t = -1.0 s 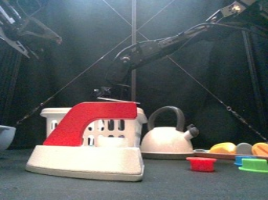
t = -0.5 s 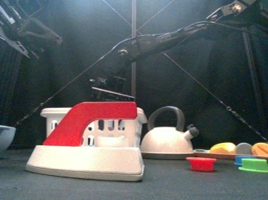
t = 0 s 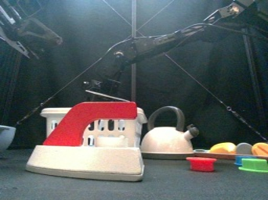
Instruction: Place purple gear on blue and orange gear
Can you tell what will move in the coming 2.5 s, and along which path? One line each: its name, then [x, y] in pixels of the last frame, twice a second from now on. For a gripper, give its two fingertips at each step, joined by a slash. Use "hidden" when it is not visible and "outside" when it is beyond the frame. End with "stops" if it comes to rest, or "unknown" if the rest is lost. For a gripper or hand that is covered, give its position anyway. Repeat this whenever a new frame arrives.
right gripper: [89, 132]/[108, 137] [87, 136]/[106, 140] [86, 139]/[103, 143] [88, 141]/[100, 144] [90, 142]/[98, 143] [90, 142]/[98, 143]

